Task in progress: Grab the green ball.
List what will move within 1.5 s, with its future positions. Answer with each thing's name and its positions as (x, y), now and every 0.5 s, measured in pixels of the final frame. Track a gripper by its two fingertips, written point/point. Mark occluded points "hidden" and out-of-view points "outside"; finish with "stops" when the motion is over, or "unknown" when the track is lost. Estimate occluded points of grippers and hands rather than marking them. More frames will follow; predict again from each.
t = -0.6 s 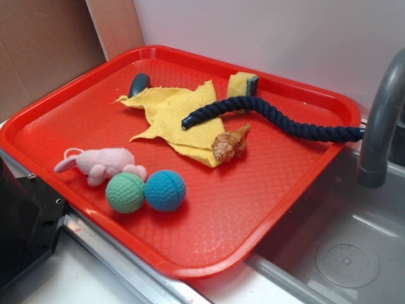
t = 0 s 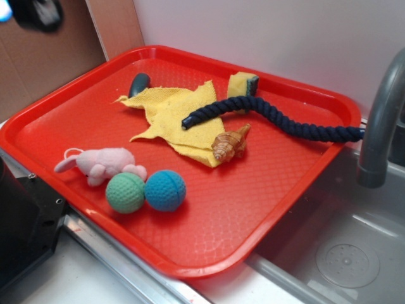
green ball: (125, 193) (125, 193) (125, 193) (128, 203)
robot's right gripper: (12, 20)/(48, 29) (79, 142)/(118, 150) (97, 178)/(132, 193) (126, 198)/(160, 220)

